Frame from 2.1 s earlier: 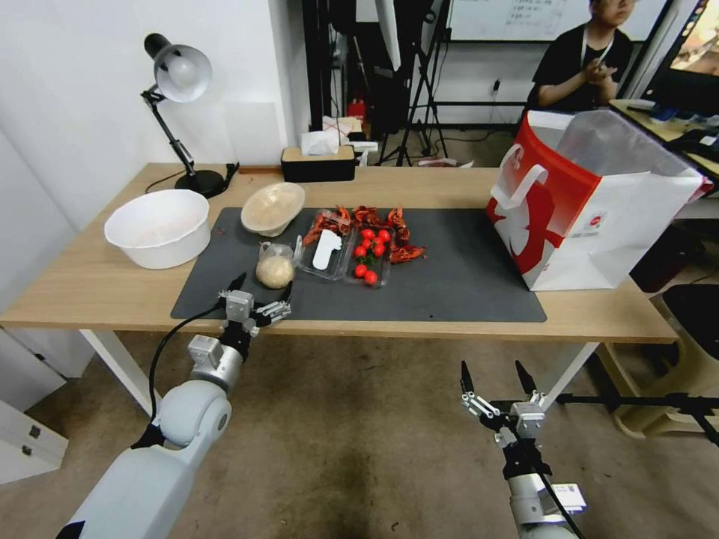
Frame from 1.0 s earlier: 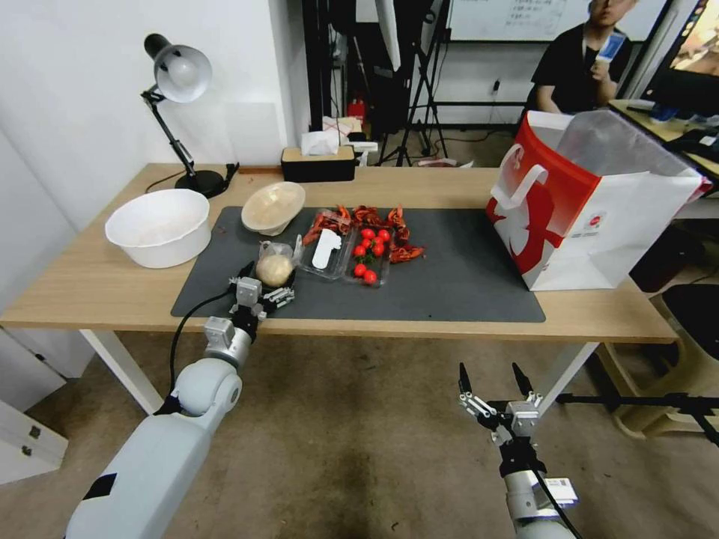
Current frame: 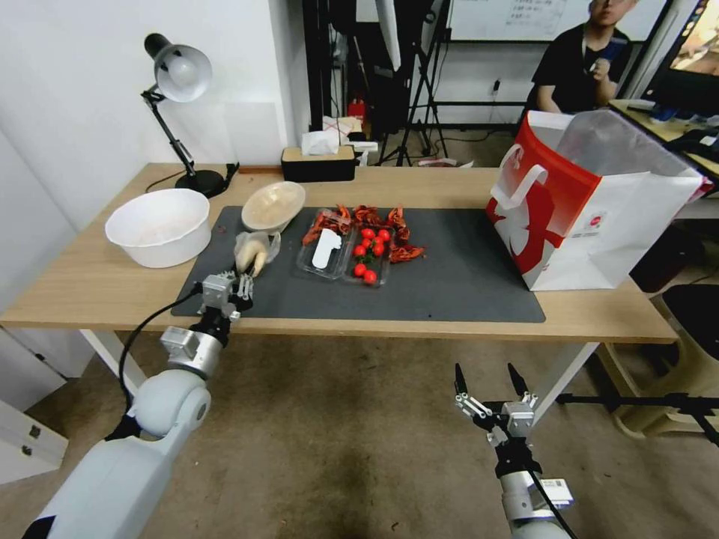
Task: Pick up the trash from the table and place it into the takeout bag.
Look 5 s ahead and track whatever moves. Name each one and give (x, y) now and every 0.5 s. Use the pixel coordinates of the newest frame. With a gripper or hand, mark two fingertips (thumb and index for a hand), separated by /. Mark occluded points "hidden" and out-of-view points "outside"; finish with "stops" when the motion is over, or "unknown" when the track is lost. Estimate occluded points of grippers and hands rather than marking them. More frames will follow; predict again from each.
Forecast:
bun in clear plastic wrapper: (255, 252) (274, 210) (364, 147) (471, 108) (557, 93) (598, 106) (604, 132) hidden hidden hidden hidden
hand on the right: (600, 60)/(592, 66) (601, 57)/(593, 64) (601, 57)/(594, 63) (599, 60)/(592, 67) (597, 64)/(590, 71) outside (597, 82)/(593, 89) (598, 80)/(593, 86) (600, 65)/(593, 72) (599, 76)/(590, 84) (600, 82)/(589, 90)
robot's left gripper: (251, 254)/(255, 254) (270, 211)/(274, 213) (345, 135)/(348, 137) (480, 104)/(482, 106) (548, 92)/(550, 95) (578, 88)/(580, 96) (602, 121)/(603, 143) (578, 90)/(589, 148) (436, 96)/(480, 125) (355, 151)/(402, 162) (320, 176)/(365, 185)

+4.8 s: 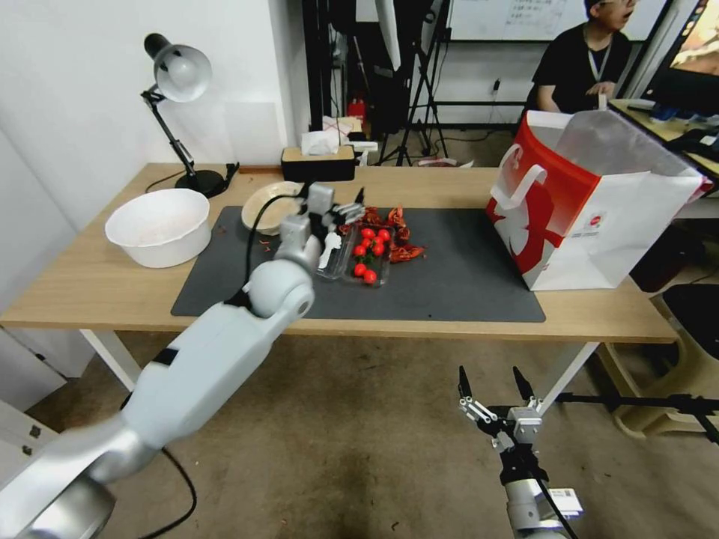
beige paper bowl: (273, 208) (273, 208) (273, 208) (273, 208) (273, 208) (273, 208) (273, 208) (273, 208) (273, 207) (274, 210) (278, 185)
hand on the right: (599, 83)/(588, 91) (602, 79)/(591, 88) (606, 74)/(594, 84) (593, 85)/(580, 91) (610, 77)/(603, 86) (613, 55)/(607, 58) (615, 33)/(610, 29) (618, 20)/(612, 21) (613, 71)/(606, 81) outside outside
robot's left gripper: (332, 163)/(378, 171) (274, 206)/(321, 218) (194, 263)/(248, 261) (197, 282)/(250, 276) (210, 261)/(259, 254) (246, 239)/(276, 213) (256, 241)/(280, 210) (256, 241)/(278, 210) (255, 234)/(266, 218) (254, 226)/(254, 225) (242, 203)/(242, 203)

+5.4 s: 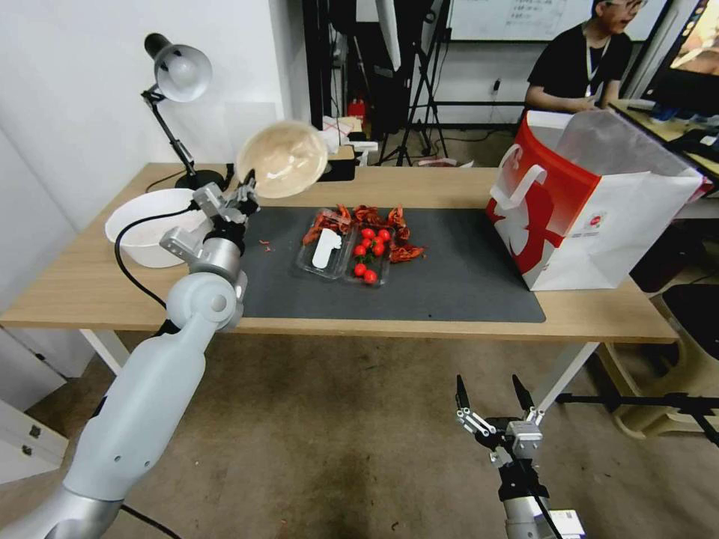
beige paper bowl: (282, 159) (368, 137) (455, 115) (562, 93) (590, 130) hidden hidden hidden hidden hidden hidden
robot's left gripper: (253, 168)/(253, 168) (321, 135)/(322, 135) (418, 109)/(418, 109) (538, 76)/(539, 76) (575, 97)/(583, 107) (521, 88)/(557, 119) (362, 146)/(411, 160) (284, 198)/(331, 203) (239, 240)/(289, 238) (228, 269)/(279, 267) (221, 280)/(273, 277)

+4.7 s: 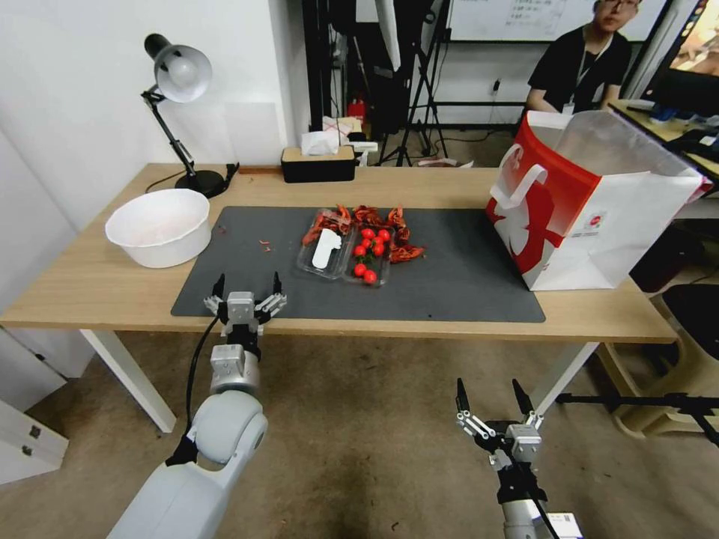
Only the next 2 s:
robot's left gripper: (225, 275)/(277, 273) (217, 281)/(269, 279) (205, 294)/(260, 290) (204, 333)/(261, 332) (211, 347)/(266, 347)
robot's right gripper: (515, 380)/(461, 378) (512, 380)/(459, 380) (510, 378)/(456, 378) (512, 361)/(458, 361) (514, 344)/(459, 346)

